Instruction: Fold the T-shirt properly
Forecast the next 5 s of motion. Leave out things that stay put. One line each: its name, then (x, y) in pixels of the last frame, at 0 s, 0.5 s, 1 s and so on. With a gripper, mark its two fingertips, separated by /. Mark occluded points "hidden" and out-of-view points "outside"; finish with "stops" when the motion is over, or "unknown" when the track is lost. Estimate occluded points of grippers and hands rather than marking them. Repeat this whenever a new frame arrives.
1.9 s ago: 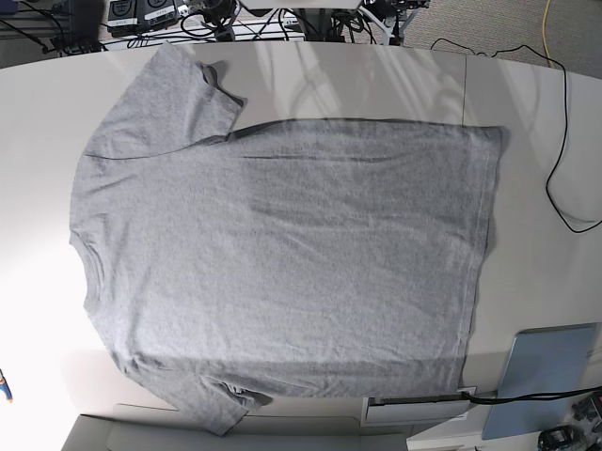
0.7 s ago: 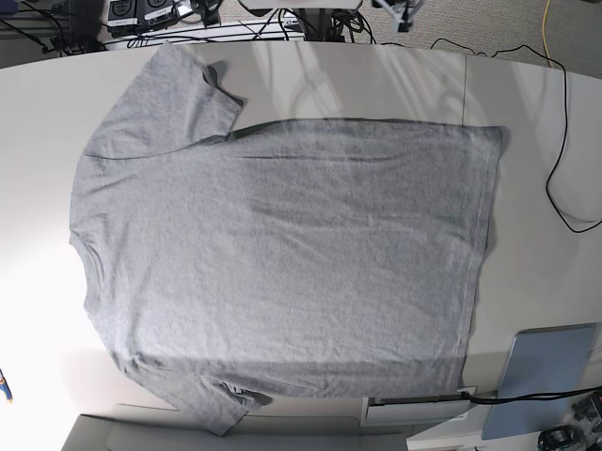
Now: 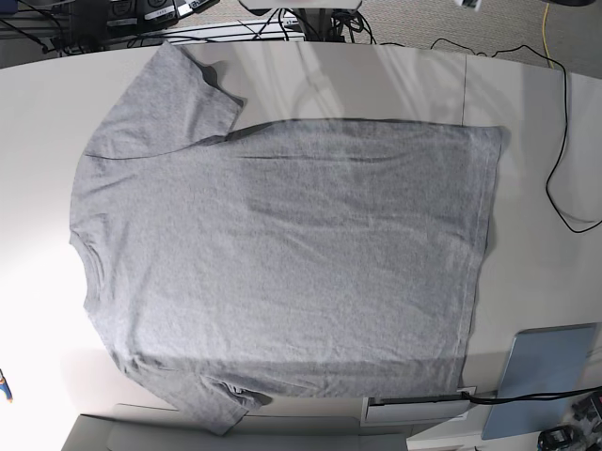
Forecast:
grey T-shirt: (270, 246) (270, 246) (270, 246) (270, 246) (270, 246) (270, 246) (270, 246) (270, 246) (270, 246) (270, 246) (273, 234)
left gripper: outside (89, 77)/(95, 73) (88, 82)/(100, 69) (81, 101)/(97, 83) (72, 104)/(87, 86) (76, 104)/(89, 86) (96, 103)/(105, 83) (119, 107)/(127, 85) (135, 118)/(144, 102) (136, 121)/(143, 114) (137, 96)/(142, 91)
right gripper: outside (501, 76)/(511, 88) (489, 89)/(501, 109) (472, 110)/(484, 133) (470, 135)/(482, 155) (471, 139)/(481, 157) (469, 142)/(476, 151) (468, 143)/(473, 148) (468, 143)/(473, 148) (469, 138)/(473, 143) (476, 119)/(480, 124)

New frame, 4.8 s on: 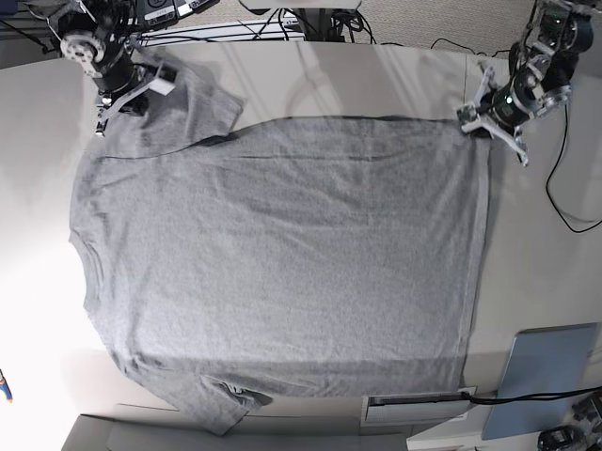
grey T-shirt: (270, 245) (278, 216) (285, 192) (282, 201) (279, 224) (279, 236) (279, 238) (279, 242) stops
left gripper: (138, 115)/(144, 110) (134, 68)/(140, 63) (130, 33)/(135, 29) (122, 77)/(128, 73) (120, 151)/(126, 148) (131, 191)/(136, 188) (139, 208)/(144, 205) (131, 220)/(135, 218) (119, 225)/(124, 223) (116, 225)/(123, 222) (107, 224)/(123, 216)
right gripper: (469, 132)/(474, 136) (485, 100)/(490, 104) (499, 76)/(503, 81) (500, 98)/(505, 102) (501, 142)/(506, 145) (503, 173)/(508, 176) (499, 183)/(504, 186) (501, 195)/(506, 199) (500, 196)/(504, 200) (500, 198)/(509, 205) (492, 194)/(516, 207)

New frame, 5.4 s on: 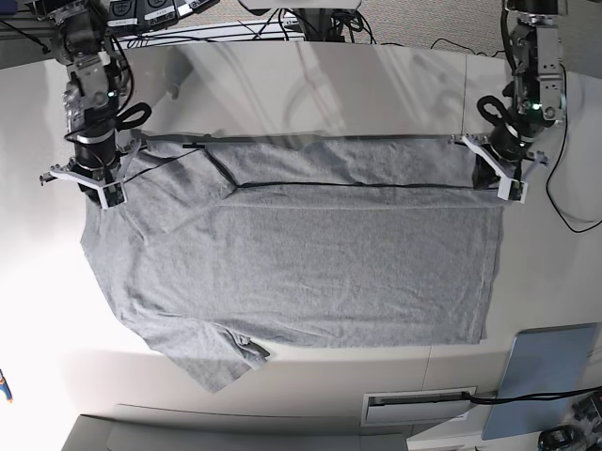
grey T-shirt: (279, 244) (279, 244) (279, 211) (278, 177) (277, 163) stops
left gripper: (98, 203)/(113, 199) (105, 175)/(112, 173) (95, 139)/(101, 137) (84, 104)/(91, 102) (66, 96)/(80, 94) (36, 179)/(66, 171) (56, 209)/(88, 203) (75, 210)/(106, 203) (72, 216)/(106, 210) (58, 244)/(102, 241) (113, 285)/(134, 263)
right gripper: (475, 187)/(492, 187) (462, 176)/(468, 179) (463, 134)/(468, 138) (463, 92)/(469, 96) (485, 93)/(499, 98) (490, 195)/(513, 201) (482, 247)/(495, 255) (473, 263)/(478, 272) (462, 263)/(467, 272) (458, 262)/(462, 268) (457, 263)/(460, 269)

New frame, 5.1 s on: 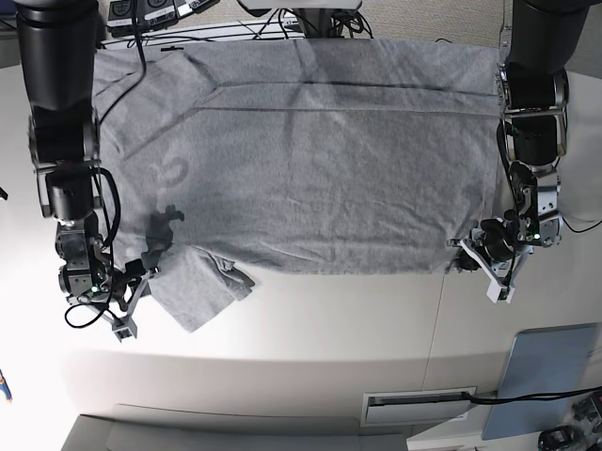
grey T-shirt: (277, 163) (277, 163) (277, 161) (279, 147) (281, 130) (283, 116) (284, 109) (284, 109) (289, 107) stops
left gripper: (124, 293)/(140, 267) (131, 282)/(139, 267) (125, 271)/(131, 263) (105, 243)/(111, 238) (95, 194)/(101, 190) (92, 137)/(98, 134) (91, 109)/(97, 106) (70, 112)/(94, 104) (53, 118)/(90, 105) (52, 120)/(88, 108) (57, 120)/(99, 109)
right gripper: (456, 263)/(460, 269) (456, 263)/(460, 269) (467, 256)/(471, 262) (475, 226)/(479, 232) (478, 188)/(483, 194) (483, 153)/(487, 159) (486, 138)/(490, 144) (487, 137)/(491, 143) (495, 133)/(499, 138) (496, 129)/(504, 135) (506, 123)/(527, 125)

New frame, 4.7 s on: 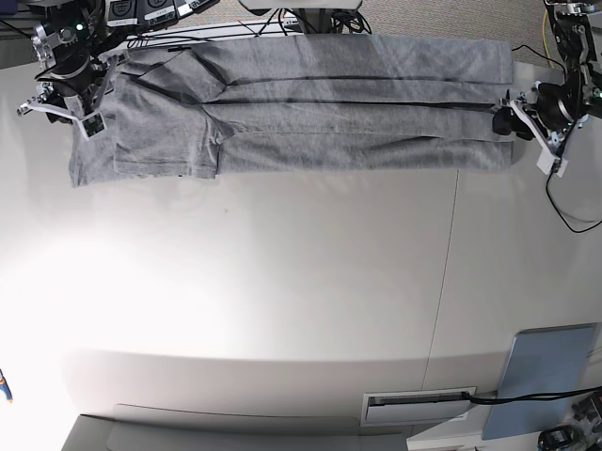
grey T-shirt: (293, 106) (293, 106) (293, 106) (293, 106) (296, 107) (306, 111) (298, 112) (268, 111) (254, 111) stops
left gripper: (52, 121)/(88, 109) (60, 118)/(106, 109) (63, 118)/(111, 107) (63, 117)/(112, 107) (63, 117)/(112, 107) (64, 120)/(113, 111) (65, 123)/(114, 115) stops
right gripper: (493, 128)/(503, 134) (515, 120)/(543, 119) (501, 109)/(511, 115) (494, 110)/(500, 118) (497, 111)/(503, 119) (509, 126)/(514, 133) (464, 126)/(469, 132) (353, 121)/(358, 127) (300, 122)/(304, 127) (286, 122)/(302, 131) (298, 116)/(332, 130)

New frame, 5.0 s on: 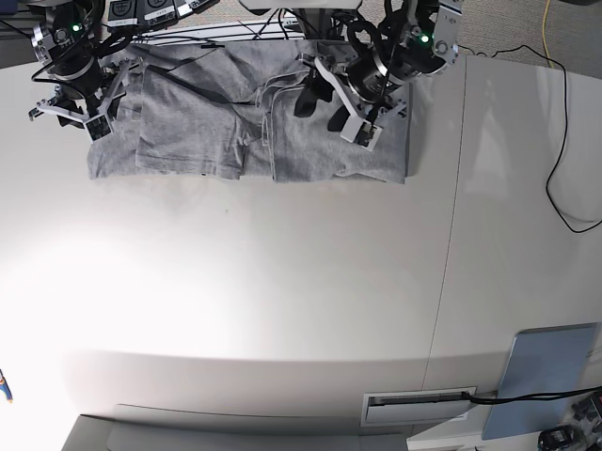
grey T-shirt: (250, 111) (250, 111) (250, 111) (250, 111) (250, 111) (250, 111) (248, 111) (218, 113) (198, 118) (207, 123) (238, 124)
left gripper: (62, 125)/(111, 117) (62, 125)/(111, 117) (62, 124)/(111, 116) (51, 105)/(87, 102) (73, 113)/(90, 106) (112, 127)/(119, 117) (142, 131)/(147, 122) (105, 129)/(111, 122) (88, 134)/(95, 128) (135, 141)/(141, 137) (230, 143)/(235, 138)
right gripper: (298, 116)/(332, 130) (317, 85)/(330, 101) (316, 109)/(334, 123) (321, 126)/(343, 143) (321, 133)/(347, 150) (321, 133)/(346, 150) (322, 133)/(347, 150) (322, 133)/(348, 150) (323, 125)/(348, 142) (322, 113)/(345, 128) (317, 110)/(339, 126)

